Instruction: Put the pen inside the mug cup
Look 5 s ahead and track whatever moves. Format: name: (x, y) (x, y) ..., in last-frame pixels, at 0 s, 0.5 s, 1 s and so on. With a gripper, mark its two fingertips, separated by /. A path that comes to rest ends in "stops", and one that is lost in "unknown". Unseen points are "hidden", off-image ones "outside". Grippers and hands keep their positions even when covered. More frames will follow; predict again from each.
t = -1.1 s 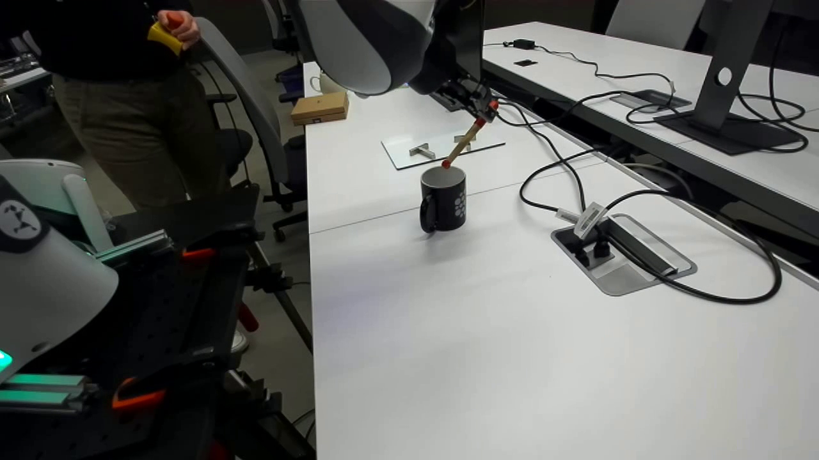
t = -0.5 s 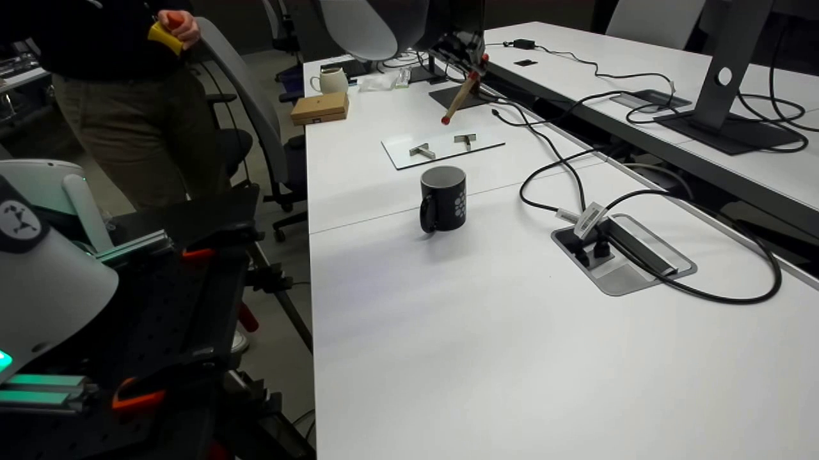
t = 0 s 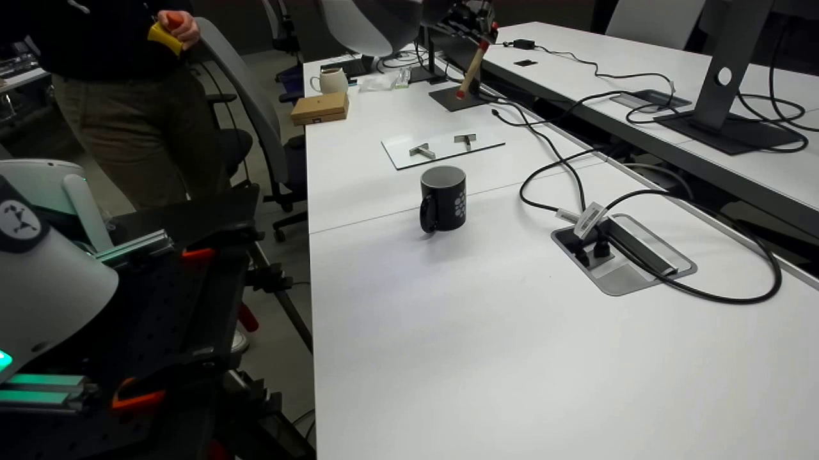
tan pen with red ends: (477, 60) (482, 72) (472, 111) (464, 144) (457, 166) (449, 186) (445, 195) stops
gripper: (486, 41)/(496, 40) (496, 39)/(506, 38) (481, 94)/(490, 95) (476, 133)/(484, 136) (474, 134)/(482, 137) (467, 126)/(486, 134) (458, 119)/(491, 131) (465, 131)/(497, 140) (476, 118)/(509, 121) (487, 117)/(522, 117) (506, 129)/(541, 126)

